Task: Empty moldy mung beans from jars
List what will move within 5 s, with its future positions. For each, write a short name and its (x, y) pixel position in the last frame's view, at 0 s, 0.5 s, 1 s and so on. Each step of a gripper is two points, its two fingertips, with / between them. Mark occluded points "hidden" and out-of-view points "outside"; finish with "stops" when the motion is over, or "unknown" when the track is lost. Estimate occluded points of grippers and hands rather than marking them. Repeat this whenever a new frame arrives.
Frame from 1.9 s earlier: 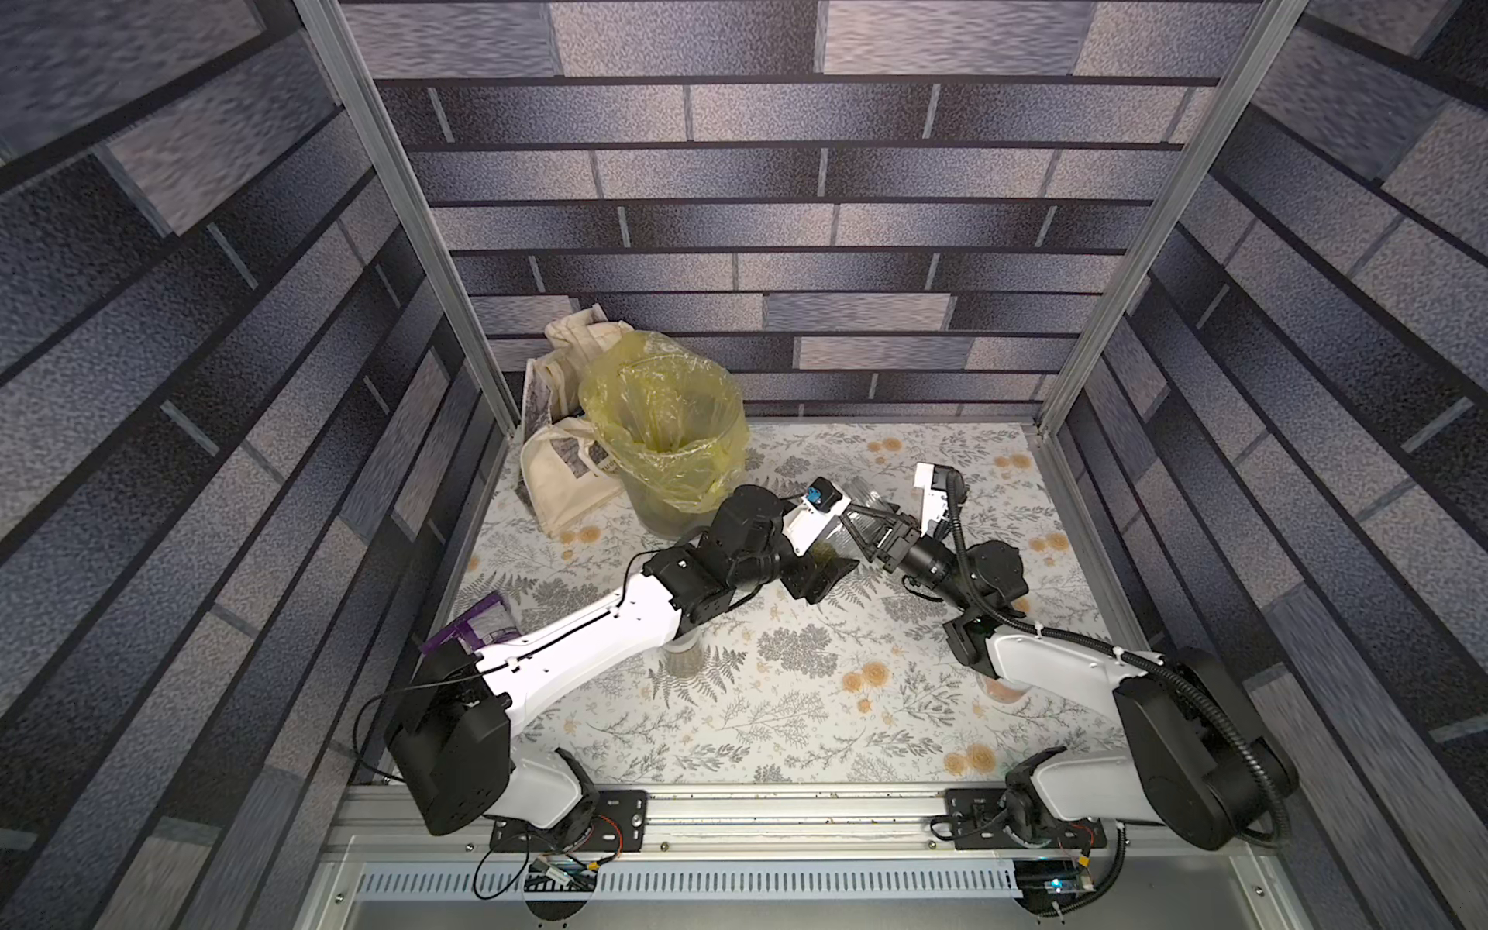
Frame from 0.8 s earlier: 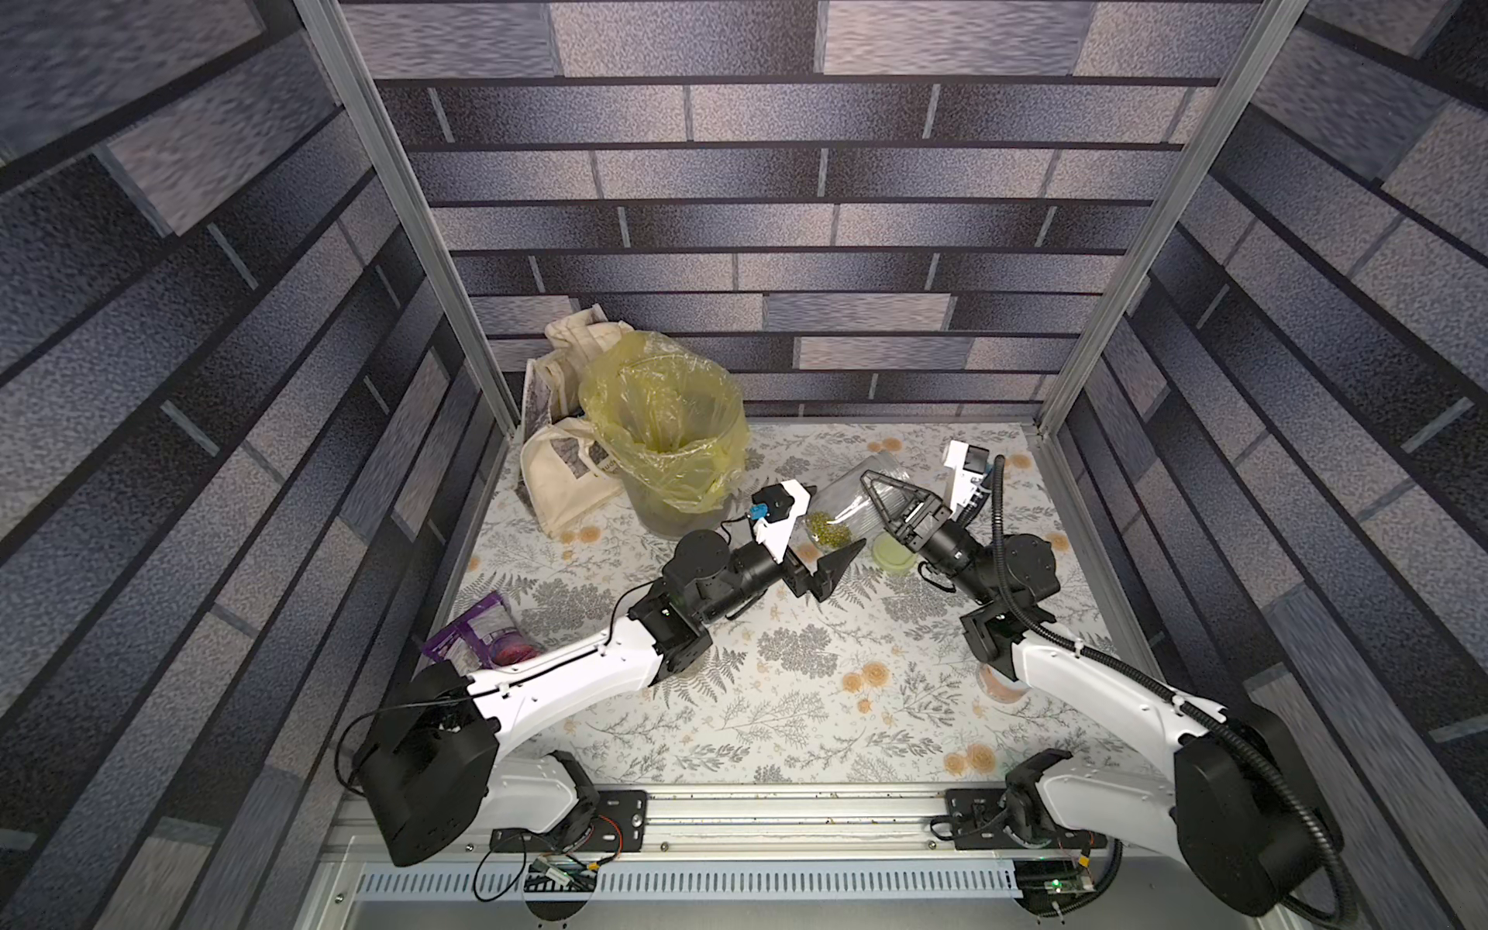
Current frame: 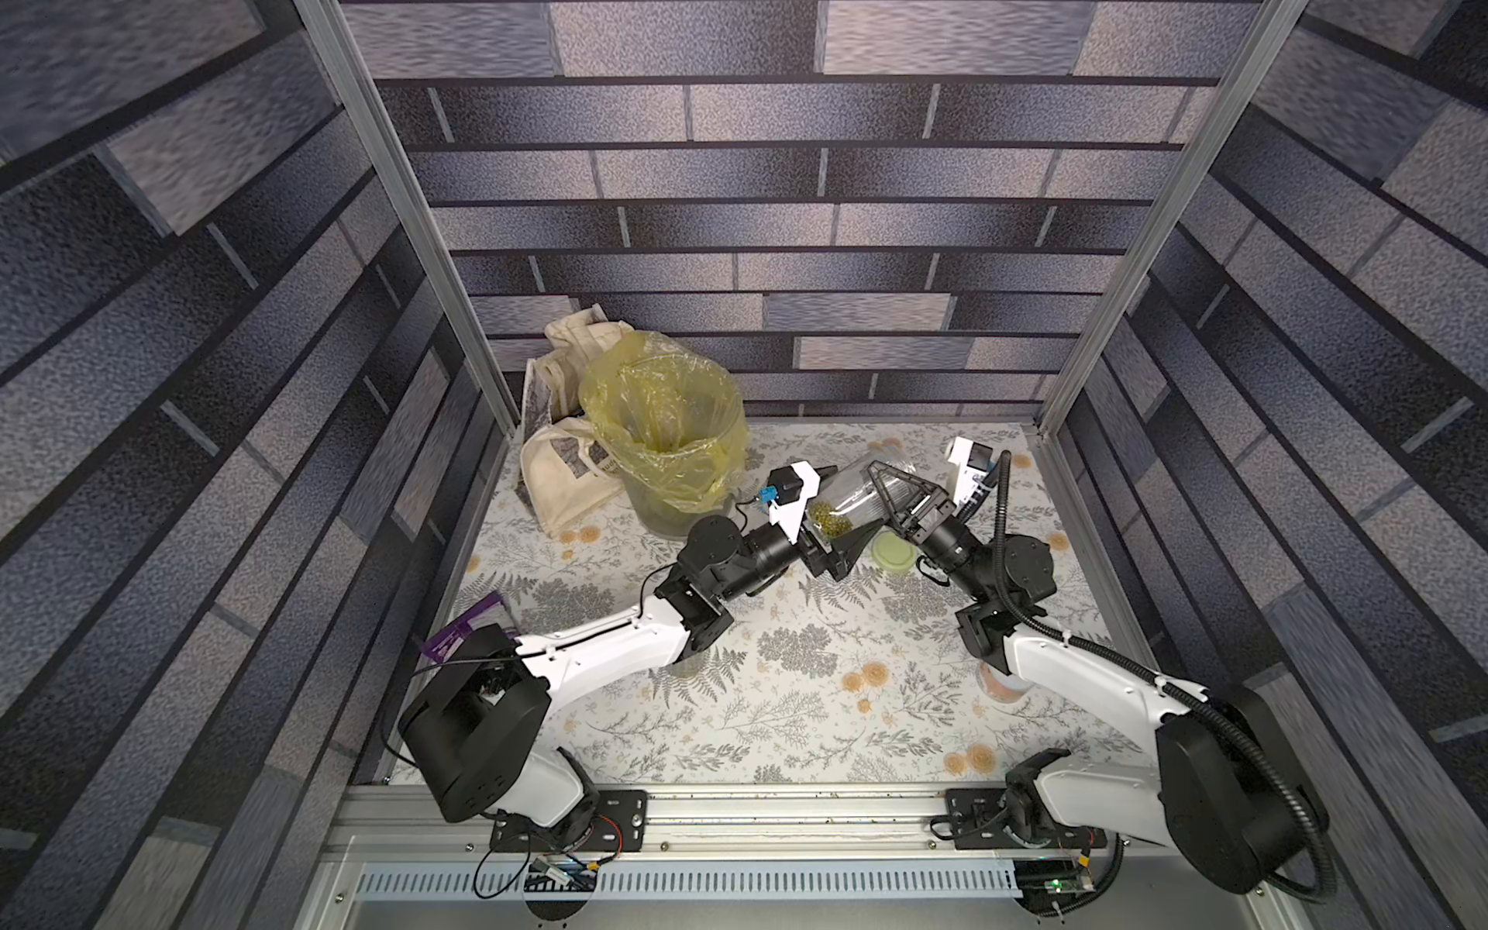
wide clear jar: (856, 498) (860, 488) (863, 486) (862, 486) (860, 488) (858, 490) (828, 479) (780, 469) (732, 451) (686, 418) (675, 398)
left gripper: (884, 521)/(837, 498) (886, 511)/(839, 491) (888, 509)/(842, 488) (888, 510)/(841, 486) (885, 511)/(840, 484) (882, 513)/(840, 482) (848, 508)/(810, 481) (801, 494)/(765, 475) (748, 470)/(714, 459) (702, 432)/(666, 428) (700, 395)/(663, 393)
right gripper: (870, 465)/(900, 474) (877, 458)/(904, 470) (879, 456)/(907, 467) (877, 457)/(906, 468) (870, 462)/(900, 471) (862, 466)/(894, 474) (866, 478)/(884, 469) (872, 495)/(906, 484) (876, 519)/(924, 510) (872, 534)/(925, 525) (871, 541)/(923, 531)

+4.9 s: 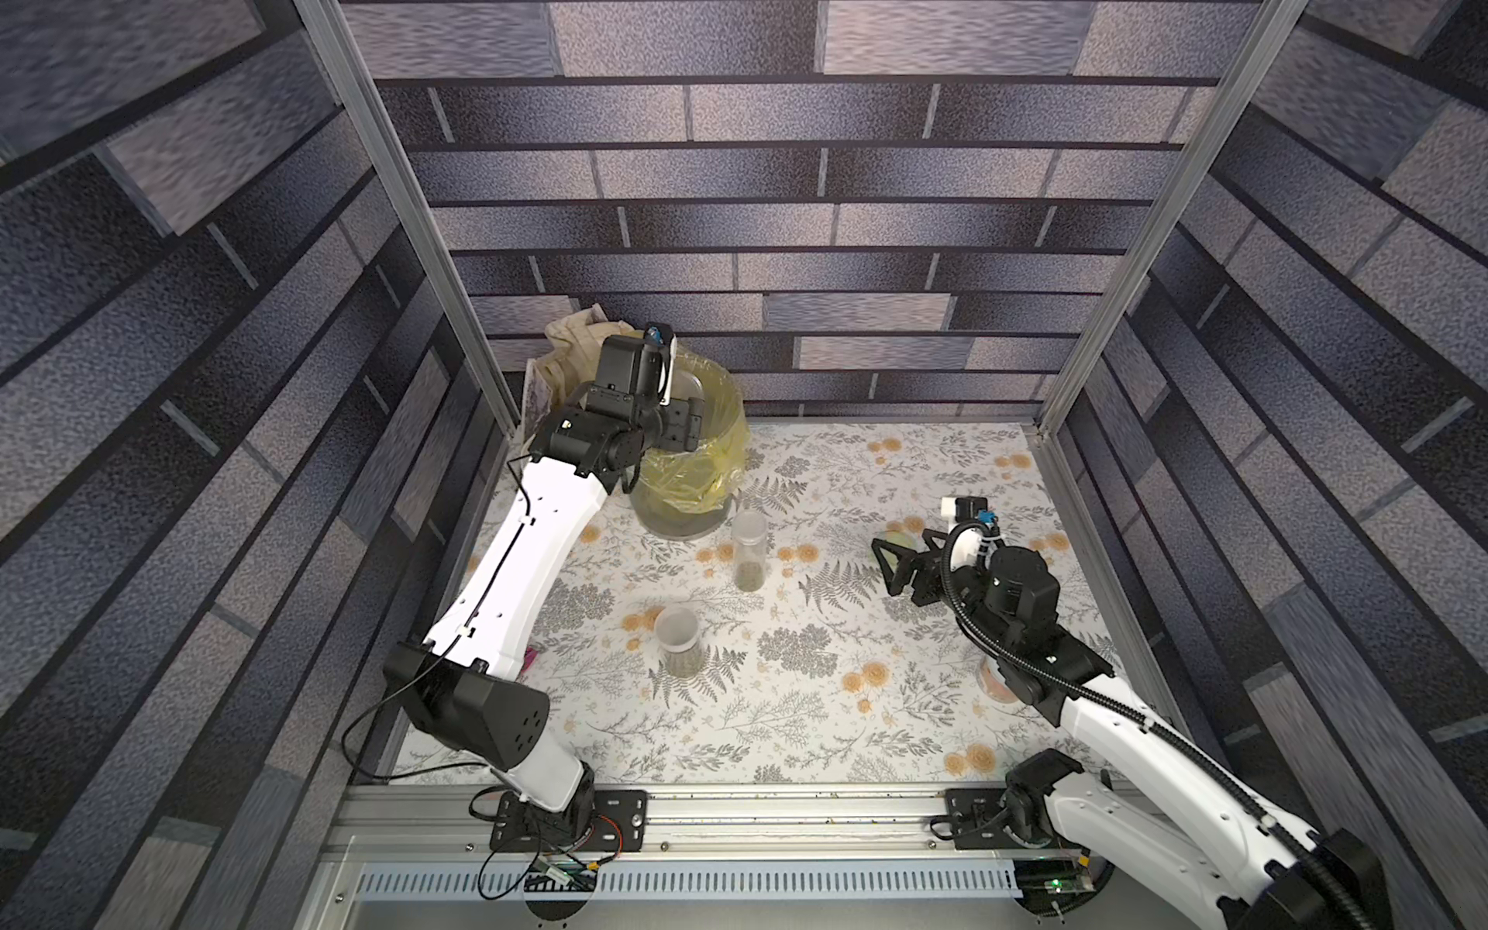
wide clear jar: (677, 400) (667, 391) (670, 407) (670, 407) (670, 407) (670, 416) (658, 395) (609, 377) (635, 385) (674, 392) (717, 411)
left gripper: (700, 402)/(663, 400) (702, 365)/(665, 367) (711, 393)/(674, 386) (708, 392)/(671, 387) (704, 391)/(667, 388) (695, 414)/(660, 407) (693, 381)/(656, 377) (642, 358)/(604, 358) (669, 373)/(634, 367) (703, 388)/(671, 374) (735, 421)/(705, 405)

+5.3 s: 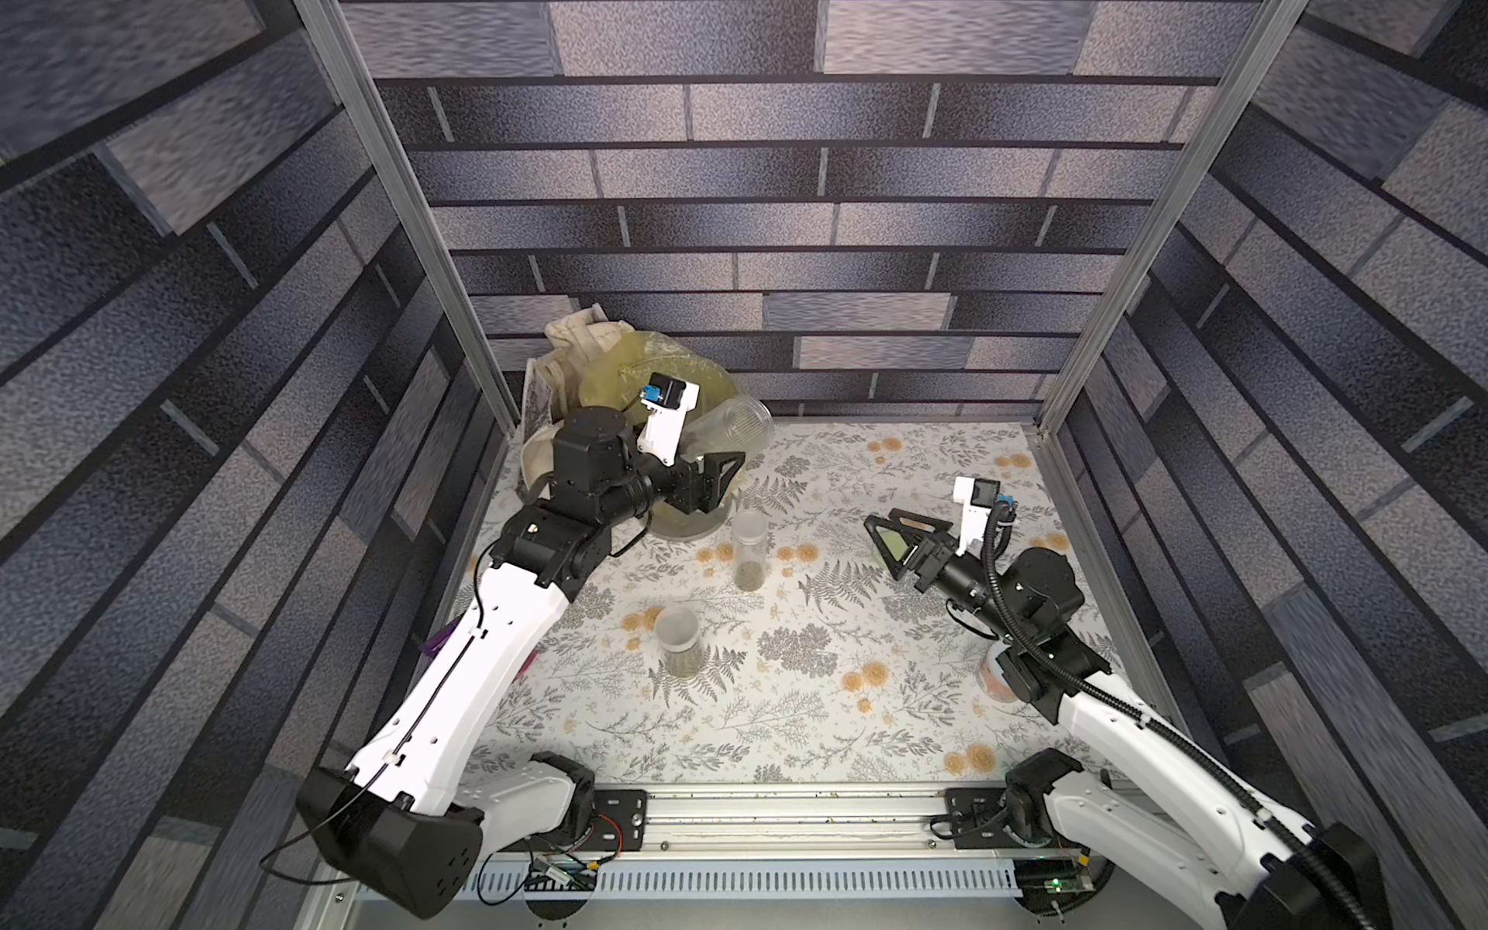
wide clear jar: (728, 435) (777, 452) (822, 457) (847, 473) (861, 479) (866, 477) (865, 475) (857, 480) (878, 478) stops
left gripper: (746, 456)/(709, 449) (795, 477)/(756, 464) (838, 488)/(796, 466) (865, 506)/(820, 480) (875, 513)/(828, 486) (878, 510)/(832, 486) (879, 507)/(832, 484) (883, 518)/(836, 491) (863, 508)/(818, 498) (829, 506)/(784, 504) (809, 515)/(763, 511)
right gripper: (865, 518)/(893, 509) (867, 491)/(883, 482) (861, 473)/(876, 465) (854, 476)/(869, 467) (856, 470)/(875, 467) (858, 462)/(880, 463) (854, 458)/(881, 461) (848, 464)/(876, 464) (848, 472)/(895, 471) (864, 474)/(909, 473) (867, 469)/(907, 469)

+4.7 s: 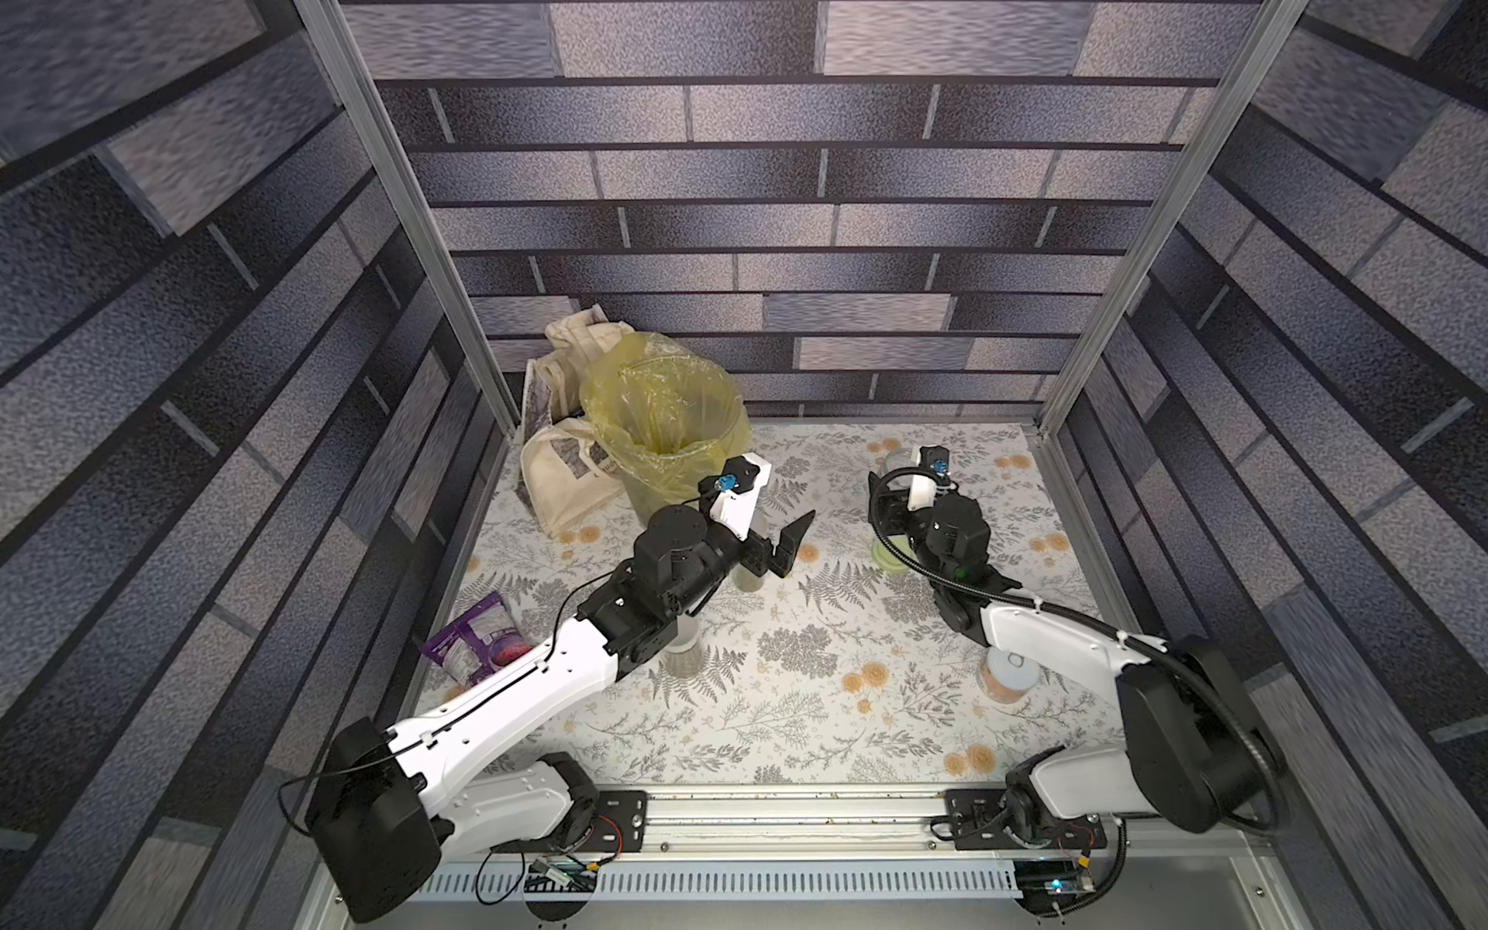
left gripper: (814, 511)/(770, 507) (805, 517)/(759, 514) (801, 520)/(753, 518) (802, 518)/(753, 516) (802, 520)/(754, 517) (795, 530)/(749, 527) (779, 533)/(737, 532) stops
right gripper: (872, 474)/(911, 474) (865, 466)/(904, 466) (857, 460)/(898, 460) (849, 462)/(895, 460) (848, 465)/(897, 461) (848, 461)/(899, 462) (840, 462)/(894, 472) (838, 506)/(889, 498) (834, 550)/(881, 525) (829, 571)/(872, 543) (826, 579)/(868, 551)

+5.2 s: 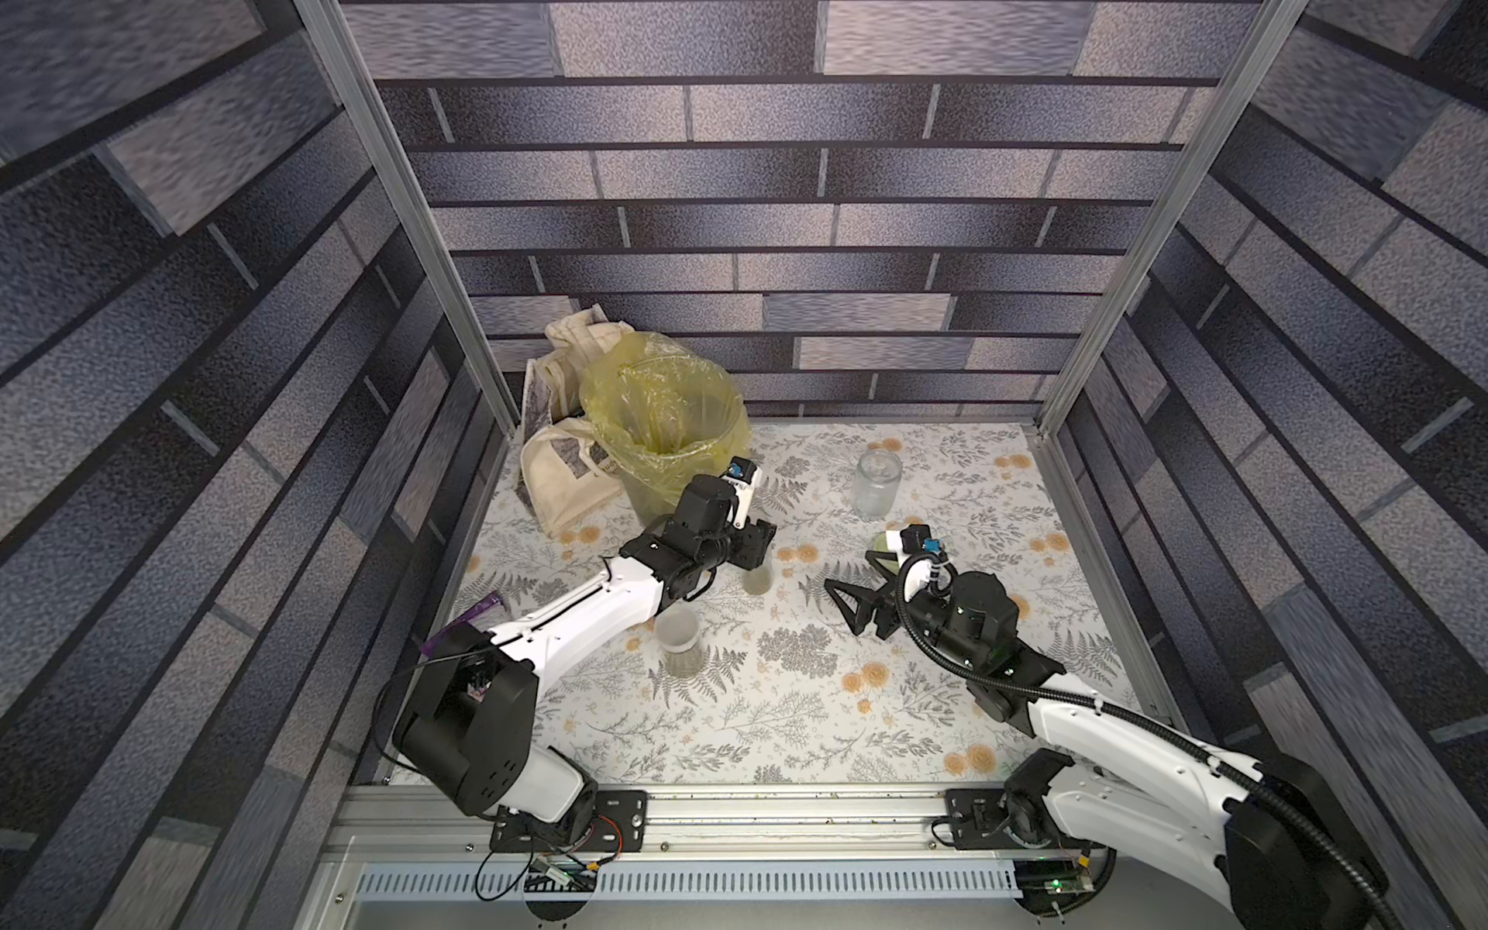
slim clear jar of mung beans: (753, 553) (762, 537) (789, 540) (813, 554) (821, 557) (825, 549) (824, 546) (813, 528) (802, 510) (795, 496) (796, 491)
left gripper: (774, 525)/(739, 521) (781, 507)/(746, 501) (808, 510)/(771, 501) (831, 520)/(791, 510) (834, 530)/(793, 511) (829, 516)/(792, 492) (825, 513)/(790, 485) (825, 506)/(789, 479) (825, 500)/(787, 474) (823, 494)/(783, 470) (818, 490)/(776, 468)
right gripper: (825, 581)/(867, 553) (829, 590)/(869, 560) (820, 599)/(857, 561) (812, 600)/(847, 555) (813, 598)/(848, 549) (808, 599)/(845, 553) (814, 589)/(839, 548) (814, 581)/(837, 545) (814, 573)/(836, 542) stops

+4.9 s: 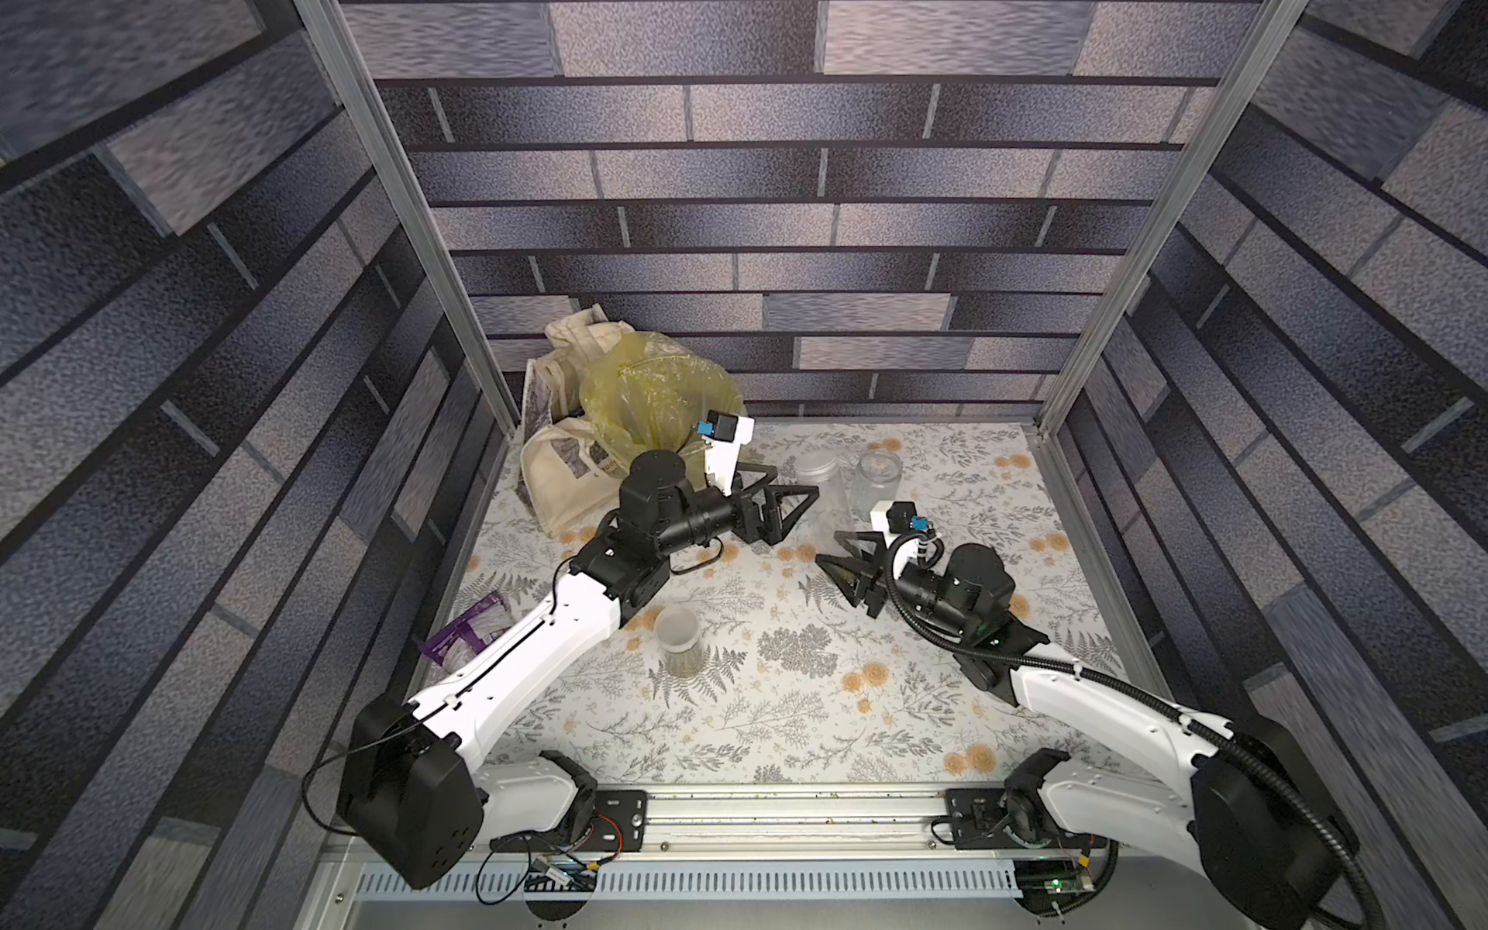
slim clear jar of mung beans: (795, 491) (800, 495) (804, 493) (810, 496) (810, 498) (817, 493) (832, 467) (844, 463) (828, 473) (819, 483) (814, 491)
left gripper: (818, 491)/(777, 470) (814, 486)/(774, 458) (818, 488)/(786, 460) (822, 485)/(796, 460) (825, 484)/(801, 462) (835, 479)/(808, 461) (855, 448)/(819, 439) (864, 459)/(821, 452) (837, 457)/(787, 442) (831, 465)/(791, 445) (830, 474)/(800, 451)
right gripper: (816, 556)/(837, 532) (809, 565)/(823, 537) (811, 572)/(823, 542) (810, 575)/(821, 545) (812, 575)/(824, 546) (822, 570)/(839, 543) (831, 544)/(856, 522) (844, 528)/(873, 511) (832, 537)/(859, 519) (819, 556)/(837, 532) (809, 572)/(821, 542)

